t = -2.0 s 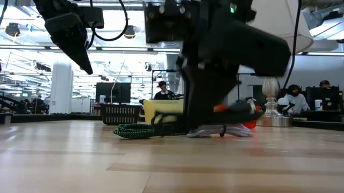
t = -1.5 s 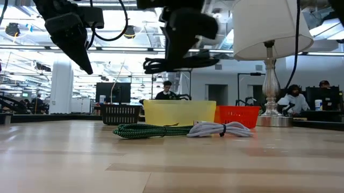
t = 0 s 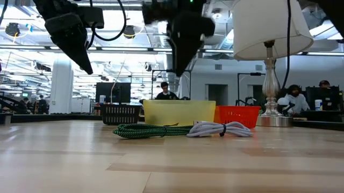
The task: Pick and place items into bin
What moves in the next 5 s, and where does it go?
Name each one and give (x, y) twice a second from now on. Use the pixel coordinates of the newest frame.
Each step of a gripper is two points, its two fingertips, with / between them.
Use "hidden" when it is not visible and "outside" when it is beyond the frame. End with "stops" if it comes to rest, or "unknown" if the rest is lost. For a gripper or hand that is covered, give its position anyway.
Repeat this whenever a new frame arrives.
green braided cable bundle: (157, 131) (157, 131) (157, 131) (163, 129) (177, 119) (176, 91) hidden hidden hidden hidden hidden
white cable bundle: (220, 129) (220, 129) (220, 129) (223, 130) (230, 133) stops
robot's right gripper: (179, 76)/(176, 74) (161, 94)/(154, 90) (167, 133)/(161, 126) (165, 138)/(163, 134) (175, 123)/(175, 122) (170, 87)/(170, 87) (179, 90)/(179, 88) (181, 91)/(180, 85) (221, 86)/(213, 80) (227, 77)/(213, 71) (235, 112)/(221, 104)

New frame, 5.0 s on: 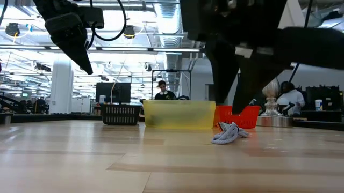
white cable bundle: (230, 133) (224, 119) (219, 105) (216, 96) hidden hidden hidden hidden hidden hidden hidden
robot's left gripper: (92, 73)/(91, 73) (92, 73)/(91, 73) (92, 73)/(91, 73) (92, 73)/(91, 73) (92, 73)/(91, 73) (92, 73)/(91, 73) (92, 73)/(91, 73) (92, 73)/(91, 73) (92, 73)/(91, 73) (90, 62)/(90, 60) (64, 112)/(63, 112)
robot's right gripper: (235, 112)/(221, 104) (241, 142)/(226, 133) (233, 133)/(230, 131) (192, 87)/(190, 85) (184, 82)/(183, 81) (187, 84)/(186, 82) (186, 83)/(186, 81) (197, 85)/(198, 83) (153, 59)/(154, 63) outside outside

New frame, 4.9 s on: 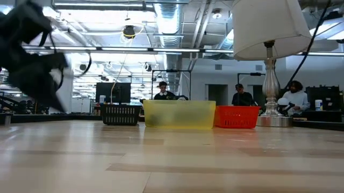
robot's left gripper: (68, 109)/(66, 109) (76, 88)/(75, 85) (80, 69)/(80, 64) (80, 69)/(79, 64) (80, 69)/(79, 65) (80, 69)/(79, 65) (81, 71)/(82, 67) (82, 71)/(82, 67) (82, 73)/(84, 69) stops
robot's right gripper: outside outside outside outside outside (289, 24)/(283, 29) (268, 58)/(265, 61) (265, 60)/(263, 62) stops

